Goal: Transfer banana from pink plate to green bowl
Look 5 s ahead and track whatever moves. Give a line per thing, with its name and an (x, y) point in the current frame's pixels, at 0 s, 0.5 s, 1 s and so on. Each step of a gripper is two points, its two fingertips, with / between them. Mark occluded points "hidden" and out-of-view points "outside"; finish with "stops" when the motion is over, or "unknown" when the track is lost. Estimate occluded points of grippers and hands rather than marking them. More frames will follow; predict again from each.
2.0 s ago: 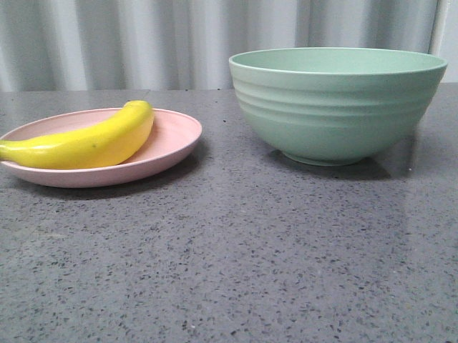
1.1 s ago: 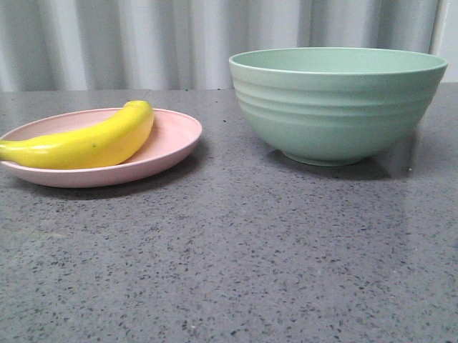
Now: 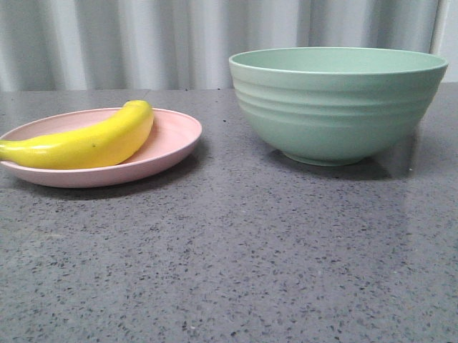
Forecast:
yellow banana: (86, 143) (86, 143) (86, 143) (86, 143) (86, 143) (86, 143) (86, 143) (86, 143) (86, 143) (86, 129) (87, 106)
left gripper: outside outside outside outside outside outside outside outside (112, 129)/(61, 123) (115, 120)/(67, 112) (122, 105)/(78, 94)

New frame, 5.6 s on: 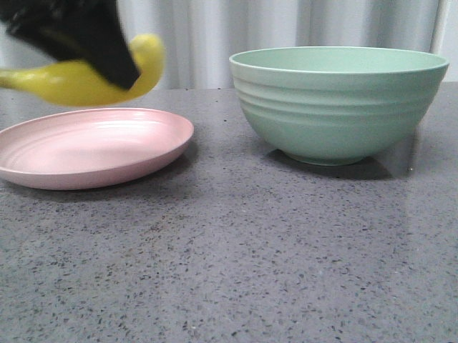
yellow banana: (87, 79) (133, 65) (179, 52) (209, 41) (271, 57) (333, 73) (340, 82) (340, 85) stops
left gripper: (130, 88)/(92, 73) (179, 76)/(142, 61) (229, 63)/(193, 49) (263, 53)/(226, 39) outside outside outside outside outside outside outside
right gripper: outside outside outside (313, 27)/(281, 10) (347, 24)/(312, 8) (382, 21)/(343, 5) (391, 21)/(347, 2) outside outside outside outside

